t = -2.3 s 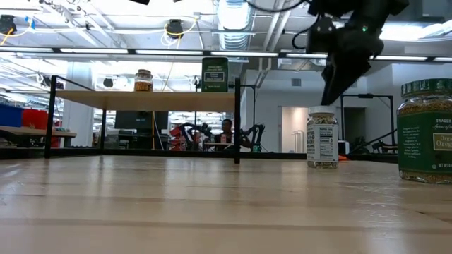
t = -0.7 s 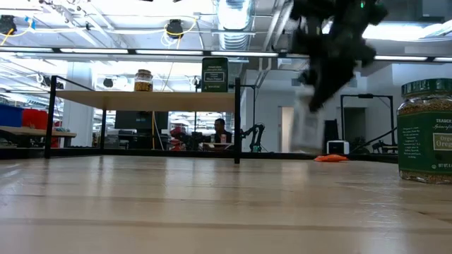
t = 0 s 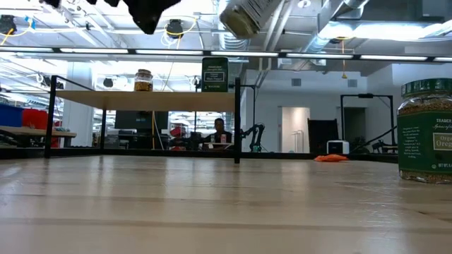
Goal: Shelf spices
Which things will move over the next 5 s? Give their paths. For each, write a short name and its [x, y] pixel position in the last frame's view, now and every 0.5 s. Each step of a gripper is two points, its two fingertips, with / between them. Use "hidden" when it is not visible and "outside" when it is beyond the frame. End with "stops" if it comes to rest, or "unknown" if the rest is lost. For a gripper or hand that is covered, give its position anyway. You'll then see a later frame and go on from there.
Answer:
white-labeled seasoning jar: [256, 4] [223, 13] [194, 8] [186, 2] [190, 8] [193, 28] [178, 32] [177, 31] [182, 19] [185, 9] [184, 5]
robot's left gripper: outside [198, 24]/outside [202, 25]/outside [209, 8]/outside [214, 17]/outside [216, 45]/[210, 35] [196, 45]/[199, 46] [194, 42]/[197, 45] [198, 27]/[202, 31] [203, 17]/[207, 20] [206, 7]/[211, 8]
robot's right gripper: outside outside/[223, 1] outside outside outside [216, 22]/[203, 20] outside/[208, 3] outside outside outside outside

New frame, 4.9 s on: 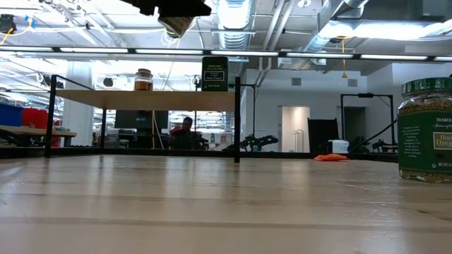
white-labeled seasoning jar: [185, 5] [181, 4] hidden [190, 0] [192, 19] [172, 35] [166, 23] [169, 25] [174, 16] [175, 7] [173, 6]
robot's left gripper: [206, 9]/[210, 10] [205, 10]/[210, 11] [193, 12]/[201, 17] [167, 3]/[176, 12] outside outside [154, 28]/[154, 22] [165, 34]/[167, 30] [169, 23]/[170, 17] outside outside
robot's right gripper: outside outside outside outside [199, 12]/[201, 16] [178, 23]/[179, 25] [167, 2]/[167, 5] outside [163, 2]/[163, 3] outside outside

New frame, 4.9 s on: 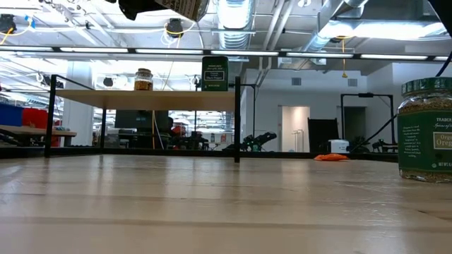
white-labeled seasoning jar: [176, 0] [159, 30] [148, 55] [156, 63] [162, 69] [157, 71] [155, 72] [156, 74] [156, 105] [150, 150] [150, 151]
robot's left gripper: outside [171, 5]/outside [154, 33]/[146, 22] [156, 46]/[153, 37] [155, 49]/[153, 42] [155, 50]/[155, 42] [154, 52]/[154, 44] [153, 54]/[154, 48] [152, 50]/[152, 49] [148, 55]/[148, 55] [107, 104]/[107, 104]
robot's right gripper: outside [162, 0]/[162, 0] [149, 58]/[149, 58] [143, 62]/[143, 62] [144, 62]/[144, 62] [147, 65]/[147, 65] [147, 65]/[147, 65] [149, 64]/[149, 64] [149, 63]/[148, 63] [166, 74]/[166, 74] [181, 115]/[181, 115]

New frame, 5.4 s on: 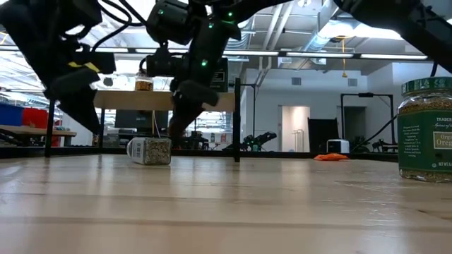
white-labeled seasoning jar: [149, 151] [142, 151] [139, 151] [139, 151] [139, 151] [139, 151] [130, 151] [125, 151] stops
robot's left gripper: [100, 132]/[100, 132] [117, 139]/[117, 139] [96, 153]/[96, 153] [118, 141]/[118, 141] [114, 148]/[114, 148] [111, 160]/[111, 160] [119, 159]/[119, 159] [100, 157]/[100, 158] [130, 77]/[130, 77] [119, 87]/[123, 77] [130, 114]/[145, 100]
robot's right gripper: [174, 137]/[174, 137] [163, 137]/[163, 137] [163, 138]/[163, 138] [144, 129]/[144, 128] [157, 133]/[157, 133] [186, 158]/[186, 158] [148, 158]/[148, 158] [165, 149]/[165, 149] [228, 103]/[228, 103] [276, 102]/[276, 102] [287, 105]/[287, 105]

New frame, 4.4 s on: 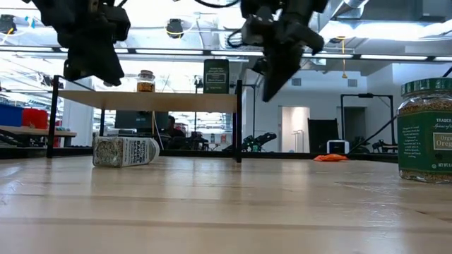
white-labeled seasoning jar: [126, 152] [126, 152] [126, 152] [126, 152] [127, 152] [128, 152] [128, 152] [128, 152] [130, 152] [132, 152] [135, 145]
robot's left gripper: [120, 83]/[122, 77] [130, 107]/[146, 92] [130, 128]/[147, 117] [129, 139]/[145, 131] [132, 137]/[150, 128] [134, 137]/[151, 128] [129, 137]/[146, 129] [124, 138]/[142, 130] [133, 120]/[152, 113] [127, 143]/[142, 146] [130, 162]/[138, 167]
robot's right gripper: [267, 100]/[267, 100] [289, 105]/[289, 105] [279, 102]/[279, 102] [278, 102]/[278, 102] [287, 126]/[287, 126] [274, 122]/[274, 122] [263, 123]/[263, 123] [252, 119]/[252, 119] [247, 119]/[247, 119] stops

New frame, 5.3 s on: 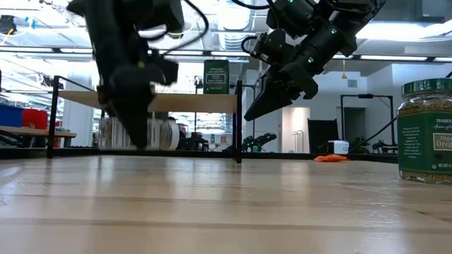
white-labeled seasoning jar: [138, 134] [170, 20] [158, 10] [148, 16] [159, 19] [172, 12] [174, 9] [178, 6] [185, 3] [191, 8] [190, 38]
robot's left gripper: [136, 144]/[142, 145] [178, 36]/[180, 30] [168, 19]/[166, 21] [158, 25]/[156, 28] [171, 28]/[170, 33] [181, 17]/[180, 23] [184, 15]/[184, 21] [185, 16]/[186, 22] [182, 13]/[187, 23] outside outside
robot's right gripper: [247, 119]/[247, 119] [229, 91]/[229, 91] [207, 43]/[207, 43] [201, 24]/[198, 23] [196, 2]/outside outside outside outside outside outside [193, 24]/[196, 31]

